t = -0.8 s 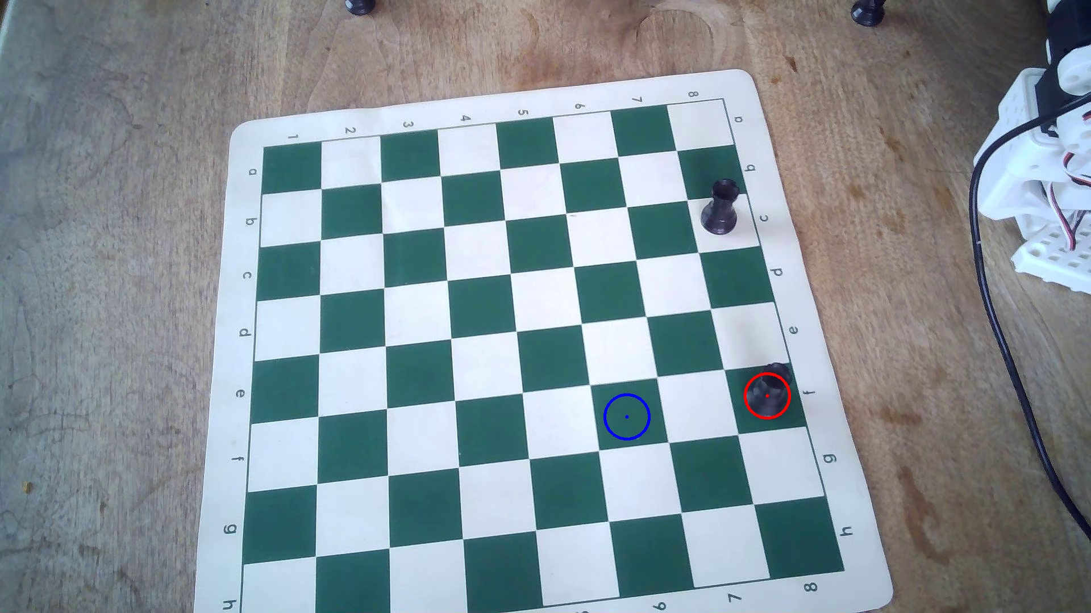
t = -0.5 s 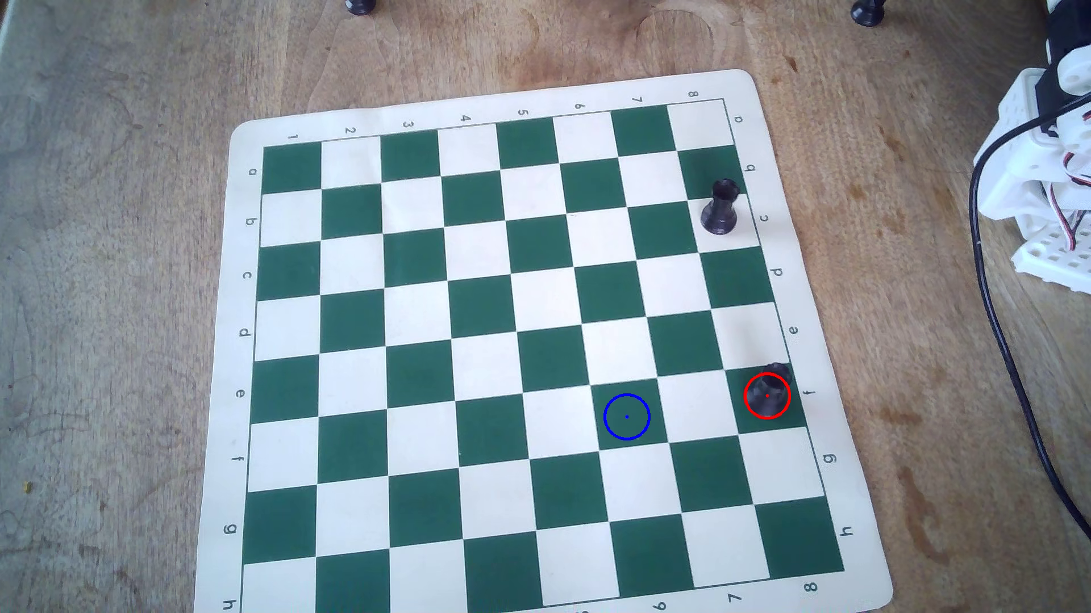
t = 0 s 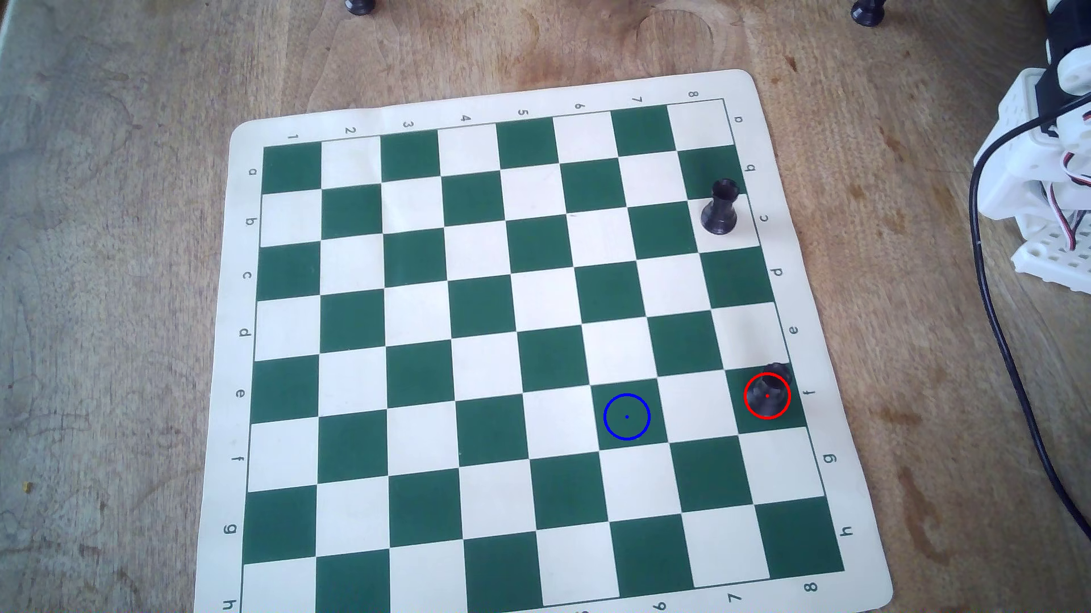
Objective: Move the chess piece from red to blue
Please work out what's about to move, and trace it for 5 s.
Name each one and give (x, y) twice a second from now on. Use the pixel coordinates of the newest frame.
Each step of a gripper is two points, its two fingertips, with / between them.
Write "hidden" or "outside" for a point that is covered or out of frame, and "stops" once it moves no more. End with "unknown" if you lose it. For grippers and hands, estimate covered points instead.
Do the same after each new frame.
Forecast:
gripper: outside outside outside outside (836, 170)/(866, 230) (874, 288)/(904, 337) (812, 361)/(845, 419) (766, 351)/(791, 407) (773, 361)/(799, 417) (749, 375)/(774, 431) (751, 378)/(769, 417)

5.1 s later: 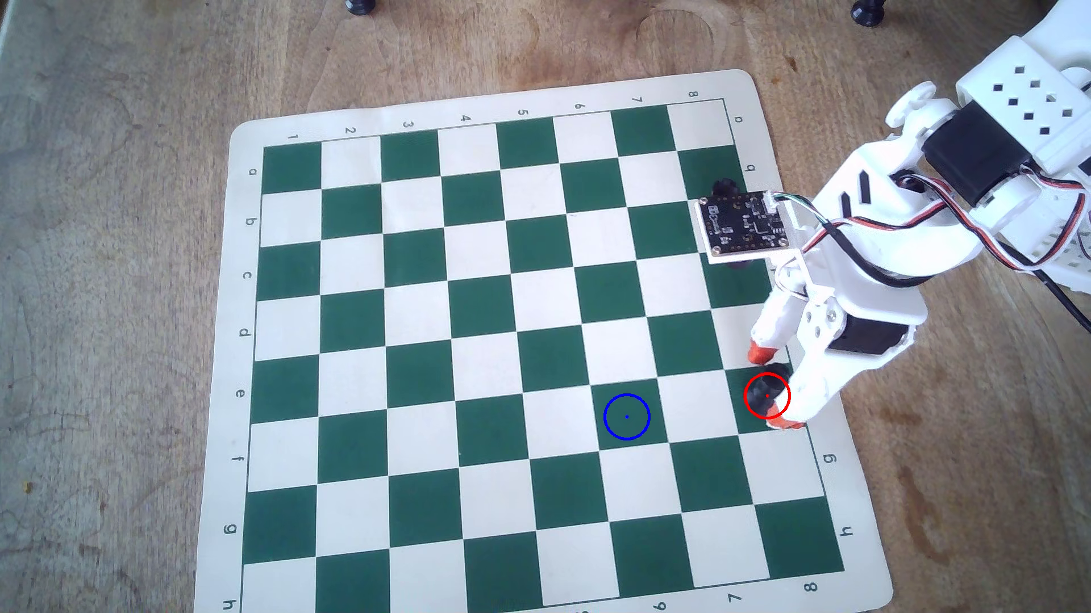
black chess piece: (769, 390) (769, 390) (780, 379) (797, 344) (698, 360) (632, 377) (632, 405) stops
gripper: (747, 379)/(763, 415) (750, 384)/(762, 409) (756, 390)/(761, 400) (793, 329)/(799, 340) (661, 343)/(664, 354) (621, 379)/(623, 390) (625, 403)/(627, 414) (617, 400)/(619, 411) (613, 399)/(620, 440) (634, 355)/(646, 420) (857, 241)/(898, 307)

